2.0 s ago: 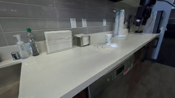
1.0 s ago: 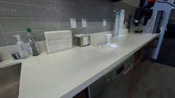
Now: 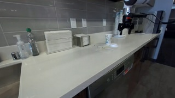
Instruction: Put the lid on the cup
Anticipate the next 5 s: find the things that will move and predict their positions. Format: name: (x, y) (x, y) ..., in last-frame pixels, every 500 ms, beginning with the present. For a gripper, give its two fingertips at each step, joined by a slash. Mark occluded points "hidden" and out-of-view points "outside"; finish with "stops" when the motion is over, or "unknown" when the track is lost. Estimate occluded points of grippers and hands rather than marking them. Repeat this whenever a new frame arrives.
gripper: (129, 34)/(121, 35) (125, 38)/(117, 39) (124, 38)/(117, 38) (123, 39)/(116, 40) (121, 42)/(115, 43) (119, 43)/(113, 44) (117, 43)/(111, 45) (117, 44)/(111, 45) stops

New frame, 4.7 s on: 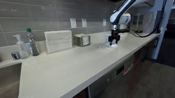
white plastic lid: (114, 45) (114, 45) (114, 44) (115, 41) (115, 36) (114, 31) (113, 30) (110, 32) (110, 33) (109, 34) (109, 34)
gripper: (116, 44)/(111, 45) (116, 44)/(111, 45) (116, 44)/(111, 45) (116, 43)/(111, 43) (118, 36)/(112, 37) (117, 30)/(112, 31) (115, 29)/(110, 30) (113, 31)/(108, 31) (112, 33)/(107, 33) stops

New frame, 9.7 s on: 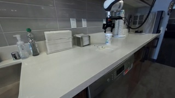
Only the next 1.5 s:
gripper: (111, 32)/(105, 33) (112, 27)/(106, 28) (116, 20)/(111, 21) (125, 18)/(120, 18)

